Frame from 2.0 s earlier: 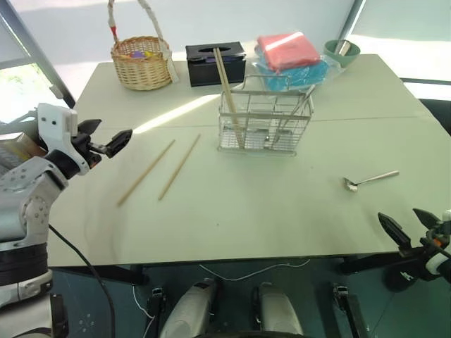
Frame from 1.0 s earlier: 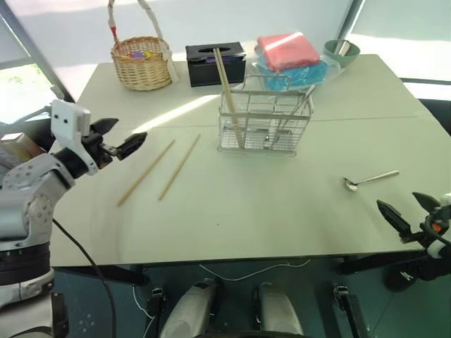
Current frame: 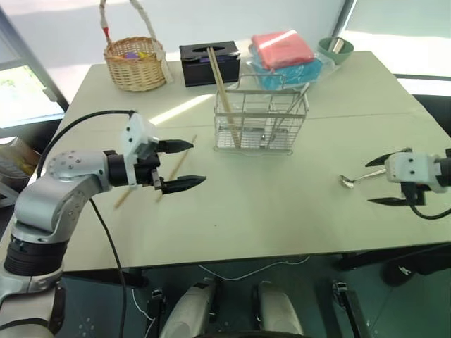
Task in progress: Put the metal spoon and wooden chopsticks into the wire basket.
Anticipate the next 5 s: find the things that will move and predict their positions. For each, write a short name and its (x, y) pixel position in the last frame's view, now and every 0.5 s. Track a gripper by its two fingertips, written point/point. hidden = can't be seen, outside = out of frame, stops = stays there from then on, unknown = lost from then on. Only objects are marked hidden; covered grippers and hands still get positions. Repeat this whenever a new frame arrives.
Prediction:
left gripper: (194, 146)/(206, 177) (196, 146)/(210, 176) (194, 142)/(210, 172) (191, 141)/(208, 171) (189, 138)/(207, 168) (192, 137)/(209, 167) (208, 149)/(219, 182) (211, 149)/(221, 184) (215, 148)/(224, 184) (213, 146)/(223, 180) (212, 140)/(223, 174)
right gripper: (365, 166)/(367, 200) (355, 164)/(360, 198) (335, 146)/(338, 177) (348, 155)/(353, 185) (337, 157)/(343, 186) (335, 159)/(326, 188) (338, 163)/(313, 185) (354, 169)/(327, 192) (366, 173)/(348, 189) (362, 171)/(355, 177) (356, 160)/(341, 168)

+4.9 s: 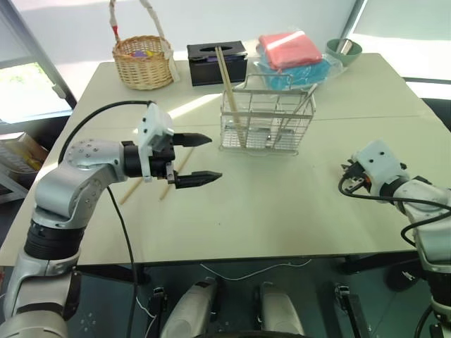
metal spoon: (376, 174) (375, 178) (374, 176) (365, 144) (334, 49) (310, 46) (294, 42) (307, 37) (288, 73) (277, 99) (273, 108)
left gripper: (212, 140)/(223, 174) (213, 140)/(223, 175) (213, 139)/(224, 173) (213, 134)/(224, 169) (211, 122)/(222, 157) (206, 118)/(218, 152) (202, 114)/(216, 148) (202, 110)/(216, 144) (204, 110)/(216, 144) (203, 109)/(216, 143) (181, 105)/(198, 136)
right gripper: (354, 158)/(341, 165) (362, 168)/(343, 179) (360, 169)/(350, 176) (355, 132)/(350, 136) (343, 13)/(338, 16) (320, 16)/(315, 19) (306, 12)/(300, 15) (321, 0)/(316, 0) (300, 30)/(294, 34) (308, 48)/(287, 45) (282, 93)/(264, 117)

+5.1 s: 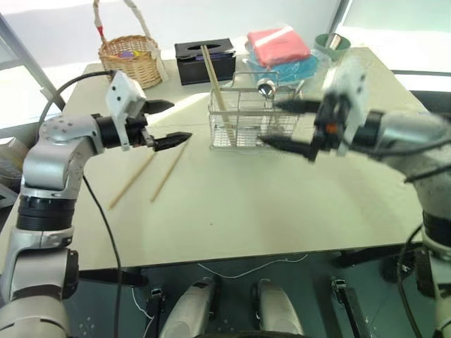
metal spoon: (273, 108) (276, 108) (276, 108) (277, 108) (280, 108) stops
wooden chopstick: (171, 168) (171, 168) (171, 167) (163, 154) (158, 95) (188, 35) (225, 47) (236, 54) (227, 95) (221, 95) (226, 94)
left gripper: (175, 104)/(192, 134) (160, 139)/(182, 155) (165, 157)/(187, 165) (168, 145)/(172, 147) (158, 76)/(162, 77) (183, 1)/(189, 1) (225, 7)/(231, 8) (238, 23)/(244, 25) (227, 30)/(262, 32) (149, 31)/(181, 44) (135, 138)/(160, 151)
right gripper: (273, 104)/(258, 137) (260, 149)/(246, 177) (261, 152)/(245, 177) (264, 154)/(248, 180) (266, 153)/(249, 179) (269, 149)/(251, 174) (279, 143)/(258, 166) (296, 132)/(272, 154) (299, 130)/(274, 151) (293, 130)/(269, 151) (282, 131)/(260, 154)

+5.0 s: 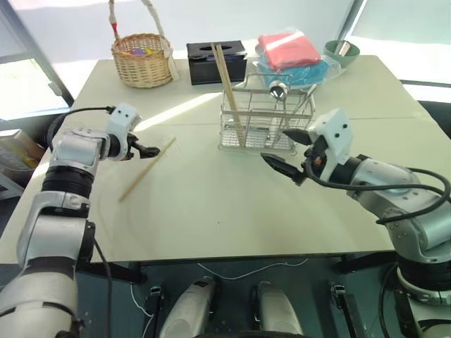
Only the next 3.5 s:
wooden chopstick: (146, 170) (146, 170) (144, 169) (164, 58) (216, 41) (228, 38) (230, 60) (233, 82)
left gripper: (135, 138)/(160, 151) (147, 146)/(173, 158) (162, 148)/(166, 151) (161, 13)/(166, 15) (214, 0)/(219, 0) (228, 0)/(234, 0) (230, 9)/(249, 11) (231, 18)/(264, 22)
right gripper: (282, 131)/(260, 154) (280, 139)/(259, 163) (280, 145)/(260, 169) (281, 136)/(261, 161) (284, 138)/(263, 161) (288, 138)/(266, 161) (290, 137)/(267, 160) (292, 136)/(269, 158)

